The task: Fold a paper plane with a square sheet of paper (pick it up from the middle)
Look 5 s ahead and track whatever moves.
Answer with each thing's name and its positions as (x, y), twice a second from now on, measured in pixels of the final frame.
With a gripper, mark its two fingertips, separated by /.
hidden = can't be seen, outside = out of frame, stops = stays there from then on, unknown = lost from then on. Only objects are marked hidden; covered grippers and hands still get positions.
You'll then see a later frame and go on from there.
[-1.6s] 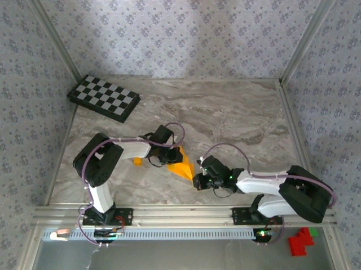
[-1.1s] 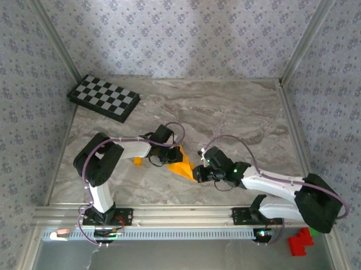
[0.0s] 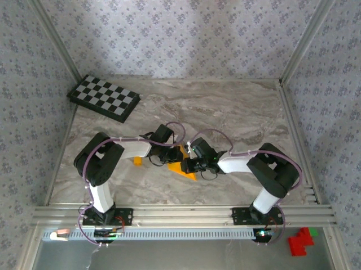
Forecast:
robot's left gripper: (181, 161)/(182, 160) (181, 161)/(182, 160) (181, 161)/(182, 160) (180, 160)/(181, 159) (179, 159)/(182, 159) (182, 164)/(182, 164) (186, 166)/(186, 166) (186, 166)/(186, 166) (182, 160)/(182, 160) (175, 152)/(176, 152) (167, 145)/(169, 144)
robot's right gripper: (182, 167)/(182, 167) (188, 173)/(188, 173) (193, 177)/(194, 177) (189, 171)/(189, 171) stops

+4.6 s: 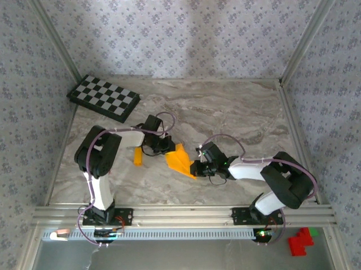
orange folded paper: (179, 160) (180, 161) (182, 161) (184, 161) (188, 159) (192, 158) (201, 154) (193, 159) (191, 160) (185, 159) (180, 157)
robot's left gripper: (174, 151)/(175, 151) (166, 144)/(168, 143) (164, 145)/(168, 143) (162, 149)/(167, 147) (162, 149)/(167, 147) (160, 150)/(164, 148) (148, 145)/(153, 143) (139, 145)/(144, 141) (155, 158)/(158, 156) (165, 167)/(166, 167) (165, 168)/(166, 168)
robot's right gripper: (192, 171)/(192, 171) (192, 172)/(192, 172) (191, 162)/(197, 162) (187, 158)/(193, 157) (185, 159)/(188, 159) (195, 153)/(195, 153) (201, 147)/(201, 147) (178, 158)/(182, 155) (194, 161)/(197, 161) (184, 166)/(185, 166) (176, 160)/(178, 161)

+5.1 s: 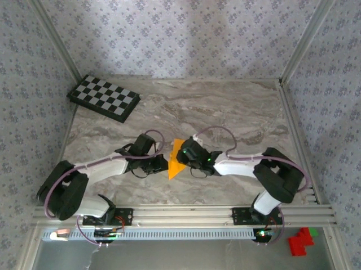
robot's left gripper: (167, 168)/(168, 168) (174, 164)/(174, 164) (172, 166)/(172, 166) stops
robot's right gripper: (180, 155)/(183, 156) (197, 151)/(204, 153) (188, 159)/(197, 160) (184, 158)/(192, 160) (182, 157)/(189, 159) (183, 155)/(190, 158) (184, 154)/(191, 156) (184, 147)/(191, 149) (182, 149)/(188, 151) (184, 154)/(189, 156) (184, 155)/(189, 157)

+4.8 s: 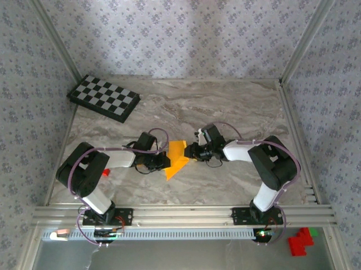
robot's left gripper: (171, 166)/(171, 166) (170, 167)/(170, 167) (169, 167)/(171, 166) (172, 165)/(177, 166) (170, 162)/(181, 171) (174, 159)/(181, 166) (176, 160)/(178, 162) (173, 160)/(178, 164) (175, 161)/(176, 162) (175, 161)/(175, 161) (178, 169)/(178, 169)
robot's right gripper: (184, 155)/(188, 156) (184, 155)/(187, 156) (185, 153)/(185, 153) (186, 154)/(186, 154) (187, 153)/(187, 153) (186, 153)/(186, 153) (186, 153)/(186, 153) (186, 153)/(186, 153) (186, 154)/(186, 154) (190, 147)/(193, 151) (196, 147)/(200, 150)

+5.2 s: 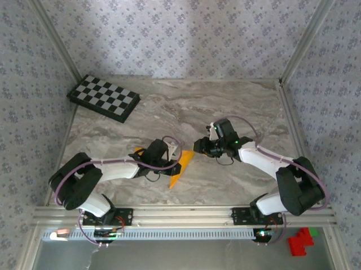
orange folded paper: (180, 164) (180, 167) (179, 167) (178, 167) (178, 166) (178, 168) (176, 168) (174, 168) stops
robot's left gripper: (181, 169)/(181, 169) (180, 172)/(180, 172) (180, 171)/(180, 171) (179, 174)/(179, 174) (178, 173)/(178, 173) (180, 171)/(180, 171) (178, 172)/(178, 172) (176, 173)/(176, 173) stops
robot's right gripper: (193, 149)/(198, 151) (189, 153)/(194, 153) (187, 154)/(192, 154) (187, 153)/(192, 153) (186, 155)/(191, 155) (184, 159)/(189, 157) (180, 164)/(184, 162) (176, 164)/(179, 163) (175, 164)/(177, 163) stops

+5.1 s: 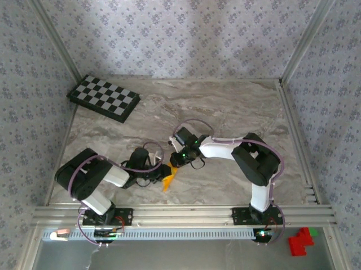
robot's left gripper: (173, 174)/(174, 173) (165, 176)/(170, 174) (161, 180)/(171, 178) (162, 180)/(168, 179) (161, 181)/(166, 180) (162, 181)/(166, 180) (162, 181)/(166, 180) (162, 181)/(166, 180) (164, 175)/(168, 174) (173, 172)/(175, 172) (173, 176)/(175, 176)

